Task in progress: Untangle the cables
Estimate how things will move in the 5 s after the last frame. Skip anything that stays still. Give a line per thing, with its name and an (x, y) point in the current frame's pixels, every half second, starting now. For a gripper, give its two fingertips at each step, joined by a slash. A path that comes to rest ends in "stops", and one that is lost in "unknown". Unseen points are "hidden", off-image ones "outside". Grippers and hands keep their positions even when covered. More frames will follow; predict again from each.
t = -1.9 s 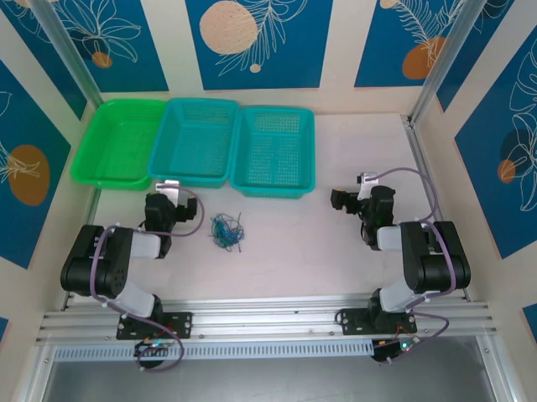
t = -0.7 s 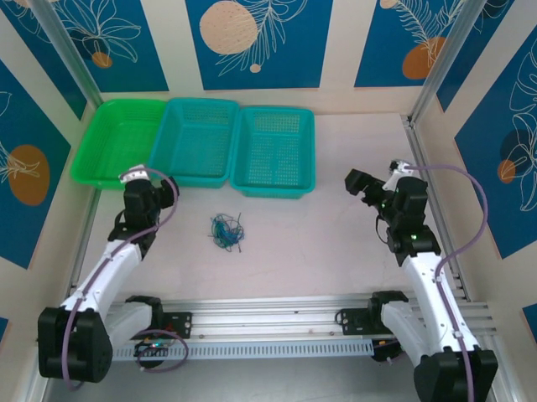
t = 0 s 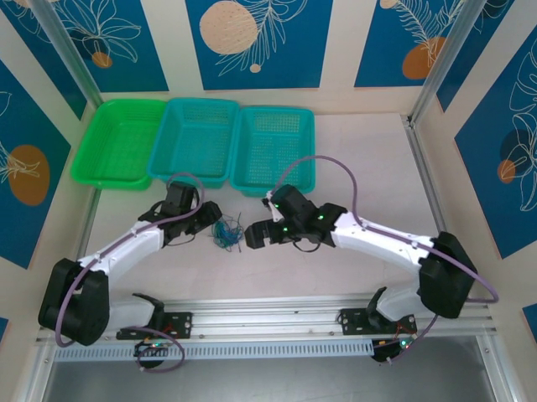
short blue cable: (226, 230) (226, 230) (255, 230) (284, 229) (274, 232) (261, 237) (259, 237) (257, 241) (251, 238) (205, 188) (207, 237)
short blue cable: (226, 233) (226, 233) (256, 234) (287, 234) (277, 236) (266, 242) (265, 242) (267, 248) (262, 248) (264, 239) (266, 239)
long blue cable: (226, 232) (226, 232) (257, 233) (288, 234) (278, 236) (267, 242) (266, 242) (269, 249) (263, 248) (268, 240) (270, 240)
dark purple cable: (228, 233) (228, 233) (260, 236) (292, 238) (284, 241) (274, 248) (273, 249) (275, 257) (271, 258) (268, 250) (266, 250)
dark purple cable: (227, 230) (227, 230) (258, 232) (289, 234) (280, 236) (269, 242) (267, 242) (271, 249) (264, 248) (269, 240) (271, 240)
green cable: (227, 234) (227, 234) (258, 235) (289, 236) (280, 238) (269, 242) (268, 242) (271, 249) (265, 249) (272, 241) (273, 241)
robot's left gripper: (207, 220)/(218, 213) (211, 222)/(212, 222) (210, 214)/(210, 214) (178, 214)/(178, 214) (216, 222)/(225, 223) (242, 232)/(250, 247) (245, 235)/(245, 235) (238, 224)/(238, 224) (233, 218)/(233, 218) (179, 203)/(179, 203) (205, 228)/(205, 228)
robot's right gripper: (250, 238)/(276, 231) (227, 231)/(253, 226) (228, 230)/(232, 229) (290, 230)/(291, 231) (286, 234)/(286, 233) (272, 237)/(272, 236) (271, 238)/(272, 238) (280, 253)/(294, 247) (246, 237)/(265, 223) (286, 222)/(298, 220) (280, 222)/(296, 218)

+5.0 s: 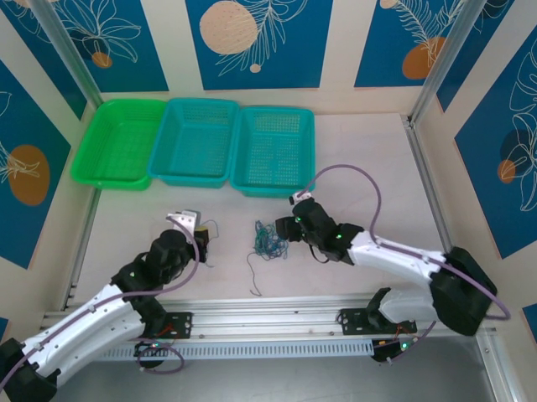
short blue cable: (207, 237) (227, 183) (138, 126) (134, 149) (135, 157) stops
short blue cable: (266, 239) (266, 239) (266, 239) (266, 239) (266, 239) (266, 239) (265, 239) (257, 242) (247, 250) stops
long blue cable: (270, 240) (270, 240) (270, 240) (270, 240) (270, 240) (270, 240) (269, 241) (261, 245) (251, 252) stops
dark purple cable: (266, 250) (266, 250) (266, 250) (266, 250) (266, 250) (266, 250) (265, 250) (259, 254) (249, 261) stops
dark purple cable: (271, 240) (271, 240) (271, 240) (271, 240) (271, 240) (271, 240) (270, 241) (262, 245) (252, 252) stops
green cable: (273, 241) (273, 241) (273, 241) (273, 241) (273, 241) (273, 241) (271, 242) (263, 245) (253, 252) stops
robot's left gripper: (205, 228)/(205, 228) (204, 162)/(204, 162) (130, 88)/(130, 88) (114, 123)/(116, 122) (111, 149)/(128, 134) (179, 167)/(194, 158) (231, 244)/(248, 246) (225, 241)/(243, 241) (223, 230)/(238, 227) (228, 243)/(236, 240) (230, 240)/(240, 237)
robot's right gripper: (280, 222)/(295, 218) (307, 216)/(326, 214) (312, 216)/(331, 215) (315, 216)/(335, 215) (310, 216)/(330, 215) (286, 225)/(307, 224) (269, 235)/(291, 235) (273, 240)/(275, 239) (262, 243)/(263, 243) stops

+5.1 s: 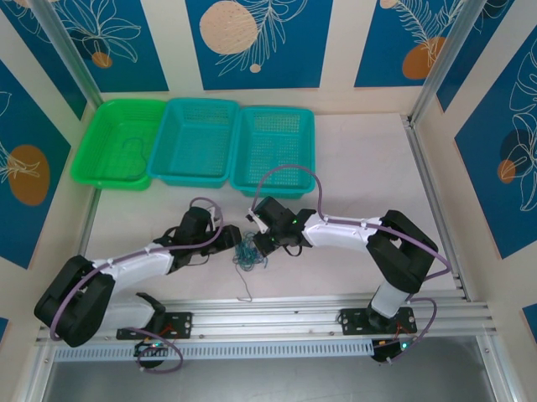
short blue cable: (245, 250) (240, 247) (228, 244) (203, 219) (162, 171) (127, 156) (128, 164) stops
long blue cable: (249, 252) (252, 247) (268, 236) (285, 229) (284, 229) (284, 229) (284, 229) (284, 229) (284, 229) (279, 231) (268, 235)
dark purple cable: (248, 260) (250, 258) (267, 247) (285, 238) (281, 239) (281, 239) (281, 239) (281, 239) (281, 239) (278, 241) (267, 247)
dark purple cable: (250, 252) (251, 249) (264, 237) (281, 228) (280, 228) (280, 228) (280, 228) (280, 228) (280, 228) (278, 231) (267, 237)
green cable: (253, 251) (257, 245) (274, 233) (291, 229) (290, 230) (290, 230) (290, 230) (290, 230) (290, 230) (284, 231) (271, 234)
robot's left gripper: (230, 239)/(241, 235) (232, 241)/(232, 241) (204, 233)/(204, 233) (209, 221)/(209, 221) (154, 148)/(154, 148) (113, 147)/(116, 142) (122, 148)/(127, 136) (215, 178)/(223, 173) (249, 218)/(258, 218) (249, 218)/(259, 222) (240, 227)/(250, 236)
robot's right gripper: (259, 243)/(260, 242) (260, 242)/(261, 241) (312, 226)/(314, 226) (290, 224)/(304, 223) (287, 221)/(306, 219) (293, 223)/(313, 222) (293, 221)/(315, 221) (299, 220)/(320, 224) (286, 227)/(307, 232) (282, 233)/(283, 233) (268, 238)/(269, 237)

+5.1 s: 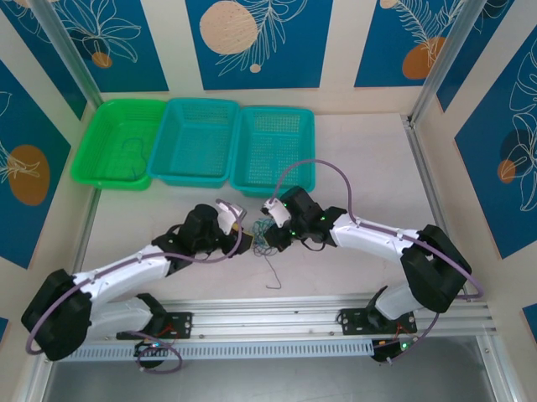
long blue cable: (265, 235) (263, 234) (263, 232) (265, 226) (262, 223) (252, 224) (244, 226) (240, 231) (239, 237) (239, 244) (237, 249)
dark purple cable: (264, 248) (259, 250) (260, 246) (285, 238) (297, 234) (290, 236) (293, 236) (313, 233) (315, 228) (304, 223) (300, 218)
dark purple cable: (264, 238) (259, 240) (261, 237) (284, 229) (295, 224) (288, 225) (295, 225) (320, 223) (321, 216) (305, 207) (298, 200)
green cable: (268, 234) (267, 234) (268, 231) (294, 226) (307, 224) (299, 227) (304, 231) (330, 238) (334, 239) (322, 236) (316, 233)
robot's left gripper: (242, 229)/(252, 236) (248, 227)/(248, 227) (251, 228)/(252, 229) (237, 222)/(237, 222) (210, 217)/(210, 217) (203, 215)/(203, 215) (200, 221)/(200, 221) (166, 222)/(166, 222) (171, 228)/(181, 221) (222, 226)/(237, 233) (266, 221)/(278, 238)
robot's right gripper: (266, 237)/(267, 236) (264, 239)/(265, 238) (263, 236)/(264, 235) (290, 225)/(292, 225) (321, 226)/(330, 229) (302, 220)/(319, 224) (288, 229)/(310, 228) (330, 226)/(333, 227) (323, 226)/(325, 227) (305, 217)/(307, 217) (296, 216)/(297, 216)

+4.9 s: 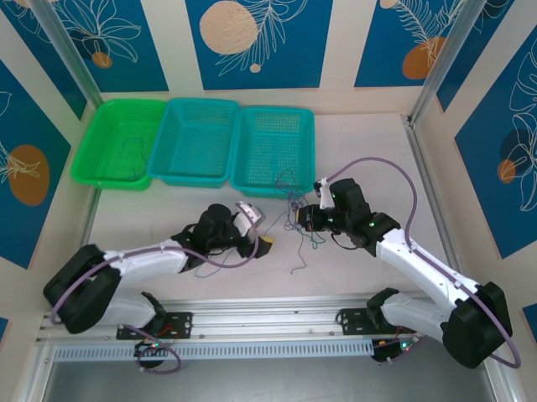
long blue cable: (239, 250) (229, 245) (219, 240) (182, 190) (138, 128) (125, 117) (136, 142) (138, 147) stops
dark purple cable: (295, 218) (316, 217) (337, 217) (339, 218) (337, 220) (333, 219) (331, 221) (326, 220) (309, 224) (299, 226) (287, 230)
dark purple cable: (293, 199) (317, 201) (342, 202) (344, 204) (341, 205) (338, 206) (335, 207) (330, 204) (311, 209) (301, 210) (290, 214)
green cable: (312, 233) (329, 234) (346, 236) (347, 237) (344, 239) (342, 239) (340, 239) (336, 237) (321, 240) (312, 241) (304, 245)
robot's left gripper: (261, 224)/(273, 241) (279, 215)/(279, 215) (230, 195)/(230, 195) (176, 164)/(176, 164) (101, 50)/(101, 50) (99, 66)/(99, 66) (98, 116)/(121, 100) (138, 110)/(158, 95) (254, 191)/(268, 199) (278, 229)/(292, 236) (268, 230)/(268, 230)
robot's right gripper: (298, 215)/(299, 215) (296, 215)/(297, 215) (336, 212)/(337, 213) (343, 223)/(344, 224) (339, 224)/(340, 225) (336, 219)/(337, 220) (333, 219)/(334, 220) (330, 217)/(331, 218) (311, 220)/(312, 221) (300, 223)/(301, 223) (295, 225)/(296, 226)

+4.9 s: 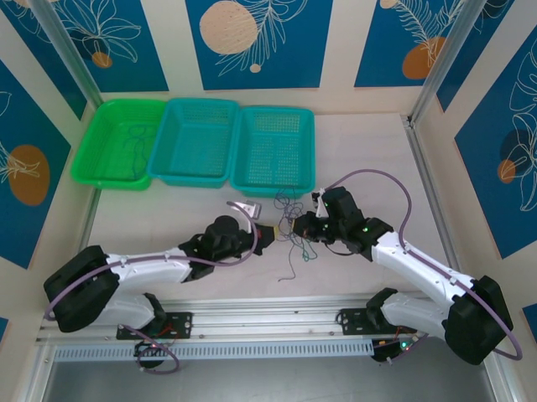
dark purple cable: (289, 230) (281, 228) (273, 227) (265, 228) (264, 230) (248, 240) (237, 247) (226, 243) (217, 242) (224, 240) (205, 197)
dark purple cable: (291, 214) (287, 215) (281, 217) (274, 219) (294, 219) (283, 233) (275, 243) (312, 236) (337, 227) (327, 241) (325, 243)
green cable: (305, 245) (304, 243) (301, 242) (298, 243) (317, 240) (309, 249) (303, 254) (328, 255) (345, 257) stops
robot's left gripper: (276, 228)/(276, 228) (235, 228)/(235, 228) (236, 236)/(250, 241) (246, 230)/(252, 232) (217, 220)/(217, 220) (205, 233)/(205, 233) (205, 234)/(205, 234) (190, 235)/(190, 235) (184, 235)/(184, 235) (194, 227)/(194, 227) (191, 171)/(191, 171)
robot's right gripper: (293, 227)/(295, 227) (309, 227)/(310, 228) (289, 225)/(290, 225) (279, 227)/(280, 228) (322, 224)/(325, 226) (316, 226)/(332, 234) (260, 245)/(278, 236) (299, 235)/(299, 235) (334, 230)/(334, 230) (294, 226)/(311, 230) (298, 210)/(317, 214)

